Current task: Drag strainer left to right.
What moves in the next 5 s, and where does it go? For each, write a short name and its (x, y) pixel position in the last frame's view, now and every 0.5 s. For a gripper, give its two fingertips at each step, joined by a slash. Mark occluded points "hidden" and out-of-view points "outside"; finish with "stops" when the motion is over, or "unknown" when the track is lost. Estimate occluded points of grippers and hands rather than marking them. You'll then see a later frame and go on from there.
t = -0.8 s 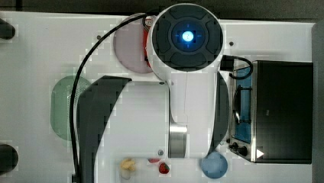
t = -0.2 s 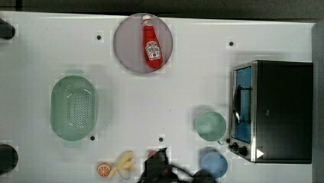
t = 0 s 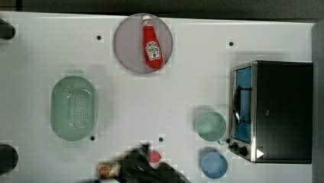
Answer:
green oval strainer: (73, 108) (73, 108) (73, 108) (74, 108) (76, 109) (78, 110) (83, 110) (98, 109) (113, 108) (134, 107) (153, 107)
gripper: outside/(144, 156) (104, 130)/(80, 109) (73, 137)/(59, 117) (72, 126)/(66, 104) (89, 129)/(87, 109) (93, 125)/(93, 105) (98, 120)/(98, 99) (117, 119)/(120, 99) (130, 118)/(132, 97) (149, 115)/(150, 94) (166, 116)/(167, 97)

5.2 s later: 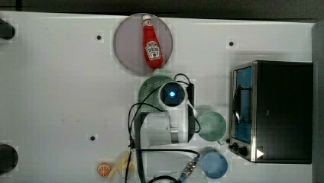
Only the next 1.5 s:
green oval strainer: (160, 107) (173, 108) (181, 110) (181, 111)
gripper: (175, 115)/(176, 95) (186, 116)/(187, 96) (191, 121)/(190, 101) (193, 119)/(186, 99)

